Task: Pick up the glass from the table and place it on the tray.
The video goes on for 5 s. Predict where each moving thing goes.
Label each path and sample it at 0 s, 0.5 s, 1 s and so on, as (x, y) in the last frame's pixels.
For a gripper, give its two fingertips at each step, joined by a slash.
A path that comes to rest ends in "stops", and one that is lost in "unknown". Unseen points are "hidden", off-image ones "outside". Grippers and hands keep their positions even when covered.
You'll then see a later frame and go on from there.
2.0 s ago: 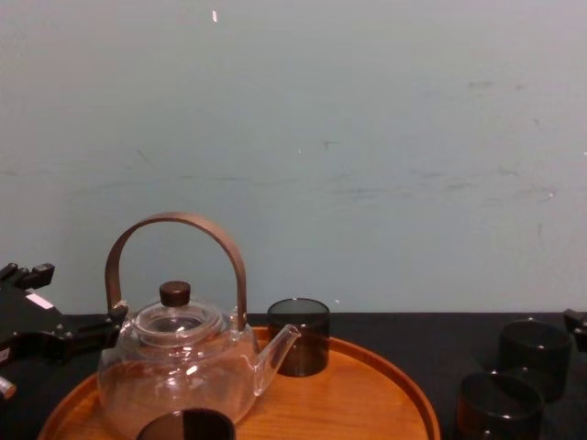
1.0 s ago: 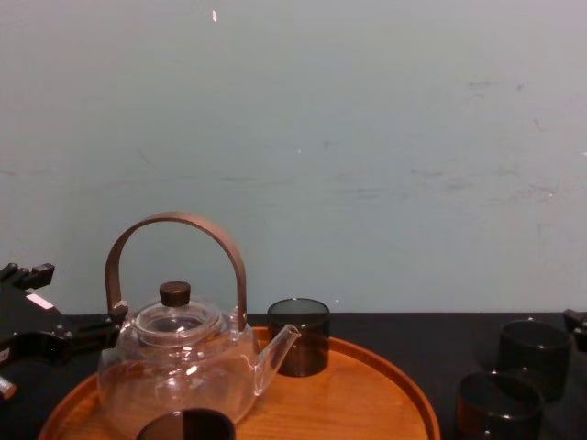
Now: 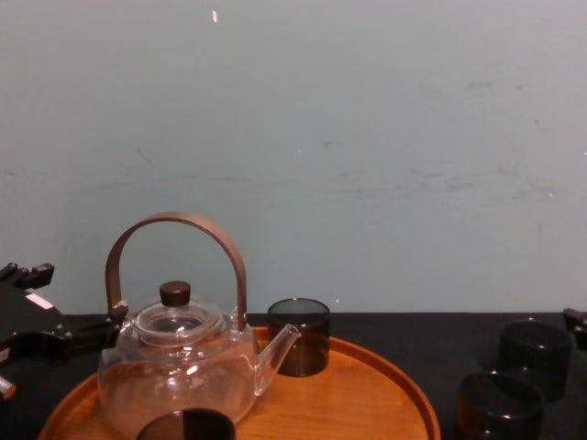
dark smoked glass cup: (499, 415) (499, 415) (499, 415) (499, 415) (499, 415) (499, 415) (498, 415) (495, 413) (492, 412) (487, 404) (445, 379)
right gripper: (567, 318)/(585, 292) (560, 334)/(585, 305) (540, 383)/(585, 348) (529, 402)/(582, 365) (518, 421)/(577, 381) (496, 426)/(550, 384) (472, 423)/(516, 379) (466, 421)/(511, 379) (461, 418)/(507, 379) (453, 409)/(502, 371) (410, 377)/(462, 339)

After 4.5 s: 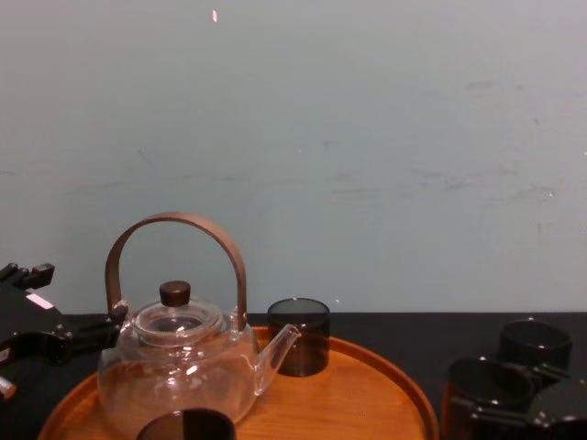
dark smoked glass cup: (487, 404) (445, 379) (380, 379) (336, 400) (307, 422) (302, 429) (297, 435) stops
right gripper: (453, 409)/(502, 371) (410, 377)/(462, 339) (343, 379)/(398, 338) (298, 408)/(354, 360) (267, 437)/(325, 383) (261, 438)/(319, 396) (256, 438)/(314, 406) (253, 438)/(311, 412) (251, 438)/(313, 423) (263, 438)/(325, 410) (290, 438)/(349, 403)

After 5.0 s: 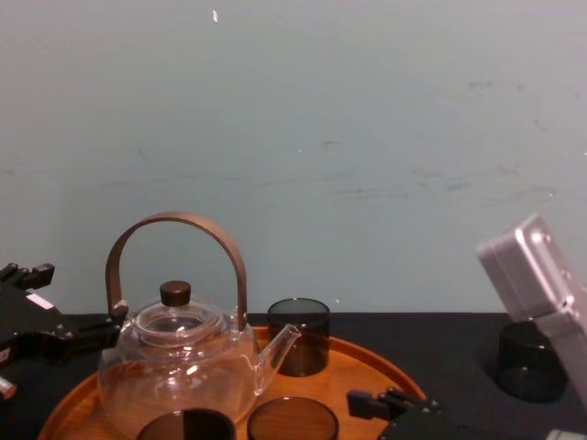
right gripper: (290, 438)/(349, 403) (325, 438)/(383, 421) (361, 438)/(416, 427) (411, 438)/(461, 410) (483, 438)/(525, 388) outside (571, 348)/(585, 323) (546, 346)/(585, 323) (521, 348)/(575, 329) (506, 347)/(561, 330) (502, 348)/(555, 331)

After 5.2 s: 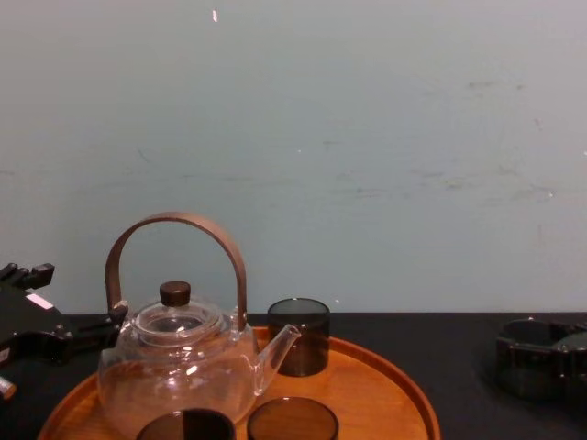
dark smoked glass cup: (533, 360) (532, 360) (532, 360) (532, 360) (532, 360) (532, 360) (532, 360) (529, 355) (525, 346) (481, 326) (416, 331)
right gripper: (500, 348)/(552, 332) (501, 347)/(550, 332) (501, 347)/(550, 332) (501, 347)/(550, 332) (501, 347)/(550, 332) (501, 347)/(550, 332) (501, 347)/(550, 332) (498, 342)/(548, 326) (494, 334)/(543, 317) (451, 315)/(498, 294) (388, 321)/(436, 297)

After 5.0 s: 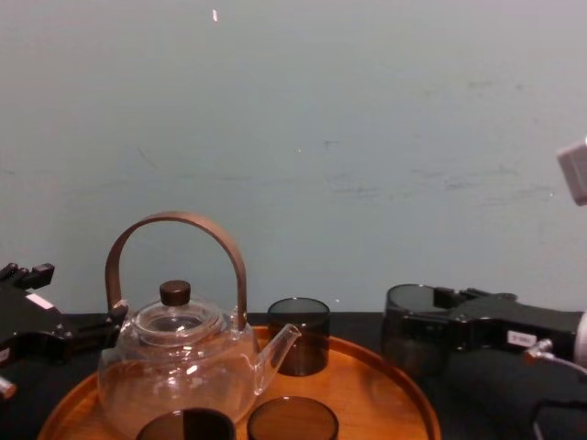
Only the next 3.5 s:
dark smoked glass cup: (416, 331) (383, 353) (360, 369) (353, 375) stops
right gripper: (388, 321)/(436, 297) (354, 342)/(400, 320) (330, 358)/(376, 336) (322, 364)/(368, 342) (324, 361)/(375, 337) (352, 351)/(403, 322) (423, 334)/(476, 311) (507, 314)/(557, 296)

